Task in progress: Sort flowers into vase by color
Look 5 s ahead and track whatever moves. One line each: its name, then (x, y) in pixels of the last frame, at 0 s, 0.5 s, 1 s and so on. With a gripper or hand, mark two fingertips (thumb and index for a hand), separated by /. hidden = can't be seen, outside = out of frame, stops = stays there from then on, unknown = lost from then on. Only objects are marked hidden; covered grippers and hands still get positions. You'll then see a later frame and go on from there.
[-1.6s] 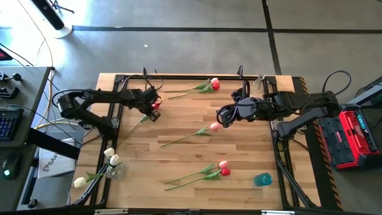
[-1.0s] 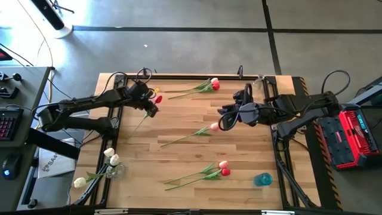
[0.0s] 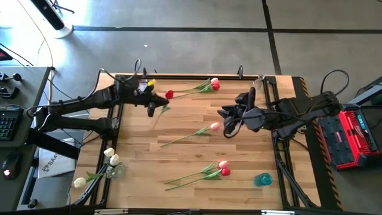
red tulip: (162, 109) (173, 109) (184, 109) (191, 109) (192, 110) (192, 109) (199, 100) (203, 100) (210, 99) (216, 100) (222, 99)
robot's left gripper: (169, 102)/(169, 102) (185, 102)/(185, 102) (194, 98)/(194, 98) (195, 103)/(195, 103) (196, 103)/(196, 103) (197, 101)/(197, 101) (192, 95)/(189, 102) (173, 85)/(172, 91) (173, 89)/(173, 89) stops
robot's right gripper: (218, 111)/(222, 108) (217, 108)/(220, 104) (203, 119)/(206, 115) (195, 118)/(198, 112) (189, 119)/(192, 113) (191, 112)/(191, 112) (197, 107)/(197, 107) (202, 108)/(202, 108) (208, 106)/(208, 106) (214, 107)/(214, 107) (220, 105)/(220, 105)

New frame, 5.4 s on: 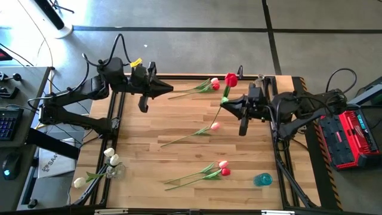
red tulip: (225, 97) (245, 108) (265, 119) (286, 130) (296, 146) (289, 157) (278, 161) (272, 165) (268, 170) (265, 174) (263, 173)
robot's right gripper: (221, 104)/(221, 104) (228, 116)/(228, 116) (268, 125)/(268, 125) (281, 138)/(281, 138) (296, 158)/(296, 158) (284, 165)/(284, 165) (276, 165)/(276, 165) (270, 171)/(270, 171) (271, 174)/(269, 172) (273, 175)/(267, 170) (274, 176)/(269, 171)

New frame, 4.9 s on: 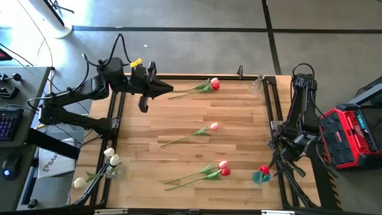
robot's left gripper: (173, 89)/(173, 89) (173, 89)/(173, 89) (173, 89)/(173, 89) (173, 89)/(173, 89) (173, 89)/(173, 89) (173, 89)/(173, 89) (173, 89)/(173, 89) (179, 90)/(179, 91) (194, 94)/(194, 97) stops
robot's right gripper: (274, 177)/(269, 171) (272, 172)/(267, 166) (270, 147)/(266, 141) (267, 121)/(266, 115) (269, 113)/(268, 107) (264, 112)/(264, 107) (255, 114)/(255, 109) (247, 114)/(247, 109) (242, 115)/(243, 111) (240, 114)/(241, 109) (245, 107)/(246, 102)

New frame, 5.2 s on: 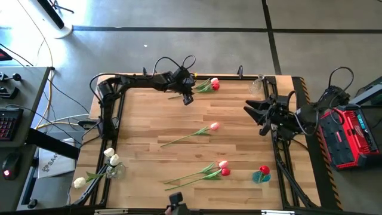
red tulip: (200, 91) (200, 91) (200, 91) (200, 91) (200, 90) (206, 87) (218, 84) (231, 81) (240, 91) (245, 97) (245, 97)
human hand: (167, 213)/(170, 208) (159, 211)/(167, 206) (159, 209)/(165, 204) (159, 208)/(165, 204) (158, 210)/(165, 206) (157, 212)/(165, 207) outside outside outside outside outside
robot's left gripper: (192, 91)/(193, 94) (192, 91)/(193, 94) (190, 93)/(191, 96) (185, 94)/(186, 96) (186, 96)/(186, 96) (189, 91)/(189, 91) (200, 88)/(200, 88) (212, 96)/(212, 96) (220, 104)/(220, 104) (230, 109)/(230, 109) (229, 110)/(229, 110)
robot's right gripper: (244, 107)/(246, 102) (246, 104)/(247, 99) (248, 103)/(250, 98) (251, 102)/(252, 97) (251, 102)/(252, 97) (251, 101)/(252, 96) (249, 104)/(251, 98) (239, 107)/(242, 99) (236, 107)/(236, 98) (237, 105)/(237, 95) (235, 101)/(235, 100)

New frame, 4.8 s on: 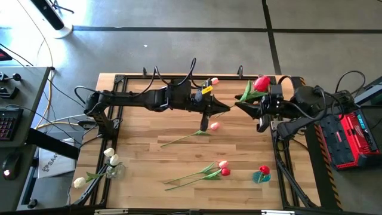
red tulip: (245, 97) (245, 96) (244, 96) (246, 97) (247, 100) (247, 101) (247, 101) (247, 102) (265, 105) (283, 107) (286, 116)
robot's left gripper: (230, 109)/(230, 109) (228, 110)/(228, 114) (216, 100)/(215, 107) (195, 88)/(195, 95) (176, 86)/(177, 92) (173, 88)/(174, 94) stops
robot's right gripper: (236, 102)/(236, 97) (234, 100)/(234, 100) (236, 101)/(236, 101) (238, 102)/(239, 102) (240, 107)/(240, 107) (240, 107)/(240, 107) (240, 108)/(240, 108) (240, 109)/(240, 109) (256, 112)/(256, 112) (278, 114)/(278, 114) (278, 128)/(278, 128)

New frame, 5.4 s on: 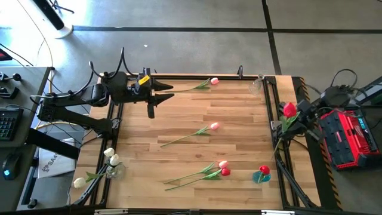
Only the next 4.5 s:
red tulip: (285, 125) (279, 142) (279, 152) (280, 158) (277, 164) (274, 170) (271, 175) (270, 179) stops
robot's right gripper: (279, 137)/(279, 137) (275, 151)/(275, 151) (275, 160)/(275, 160) (277, 165)/(277, 165) (274, 170)/(274, 170) (273, 178)/(269, 173) (276, 182)/(272, 176) (282, 182)/(278, 176) (280, 165)/(276, 159) (277, 147)/(273, 141)

